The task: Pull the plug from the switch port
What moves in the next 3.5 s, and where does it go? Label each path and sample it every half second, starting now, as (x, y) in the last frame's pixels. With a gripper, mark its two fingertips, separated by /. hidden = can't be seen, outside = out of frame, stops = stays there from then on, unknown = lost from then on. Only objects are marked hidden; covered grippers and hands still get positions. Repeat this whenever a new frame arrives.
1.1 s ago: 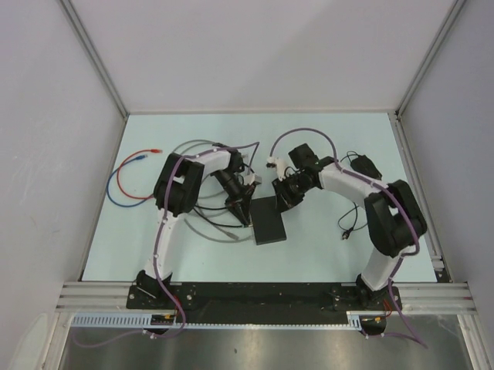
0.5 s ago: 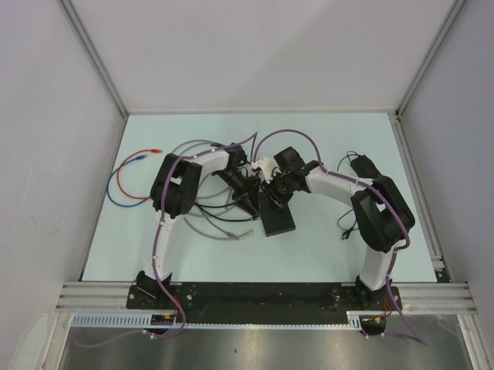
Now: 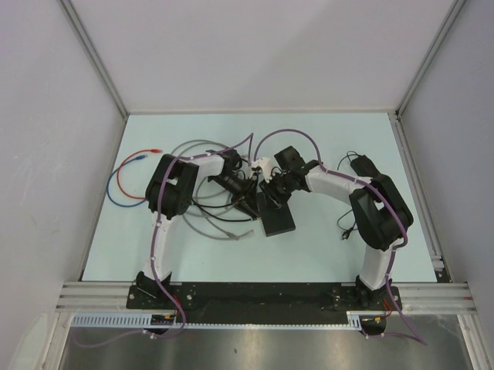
black ethernet cable: (220, 207) (220, 207) (220, 209) (215, 206) (207, 196) (193, 194) stops
grey ethernet cables: (211, 190) (211, 190) (211, 190) (210, 190) (205, 189) (197, 186) stops
red ethernet cable: (139, 174) (139, 174) (139, 174) (139, 174) (138, 173) (134, 164) stops
robot's left gripper: (256, 217)/(260, 216) (257, 219)/(259, 219) (258, 221)/(258, 221) (244, 227)/(244, 227) (210, 209)/(210, 209) (176, 203)/(181, 205) (179, 117)/(201, 124) (179, 142)/(202, 147)
robot's right gripper: (267, 208)/(269, 205) (267, 209)/(269, 206) (268, 209)/(269, 207) (267, 209)/(269, 207) (267, 208)/(269, 206) (269, 209)/(273, 205) (297, 122)/(320, 119) (305, 172)/(329, 169)

